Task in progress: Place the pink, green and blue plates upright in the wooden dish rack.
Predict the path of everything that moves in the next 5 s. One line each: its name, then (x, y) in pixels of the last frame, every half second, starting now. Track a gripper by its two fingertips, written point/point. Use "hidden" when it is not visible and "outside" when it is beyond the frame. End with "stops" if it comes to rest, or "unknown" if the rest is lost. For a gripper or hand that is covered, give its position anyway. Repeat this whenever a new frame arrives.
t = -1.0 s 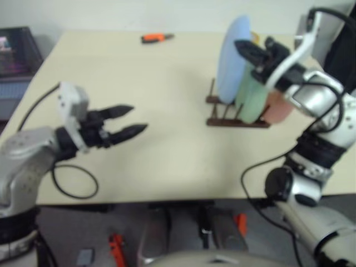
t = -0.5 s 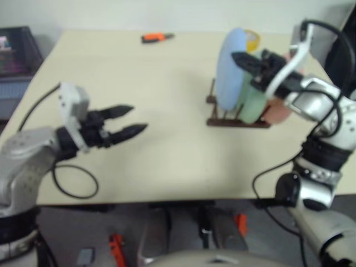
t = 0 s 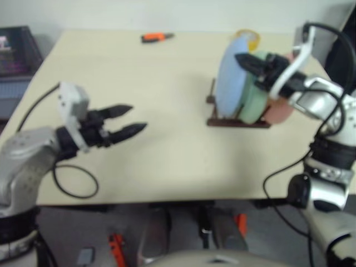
blue plate: (233, 76) (228, 85) stops
green plate: (254, 87) (269, 90) (269, 90) (269, 90) (269, 90) (269, 90) (269, 90) (266, 90) (256, 88) (255, 88) (253, 87)
left gripper: (133, 107)/(147, 124) (131, 104)/(145, 121) (118, 96)/(134, 115) (104, 92)/(121, 112) (123, 97)/(136, 117) (141, 102)/(151, 122) (150, 105)/(159, 125) (150, 107)/(160, 128) (150, 108)/(159, 128) (138, 102)/(149, 123) (106, 80)/(120, 102)
right gripper: (235, 56)/(238, 57) (240, 47)/(246, 43) (270, 48)/(286, 33) (286, 84)/(300, 63) (283, 101)/(292, 89) (280, 119)/(284, 115) (272, 123)/(274, 122) (266, 118)/(269, 116) (261, 106)/(263, 104) (268, 106)/(270, 104) outside

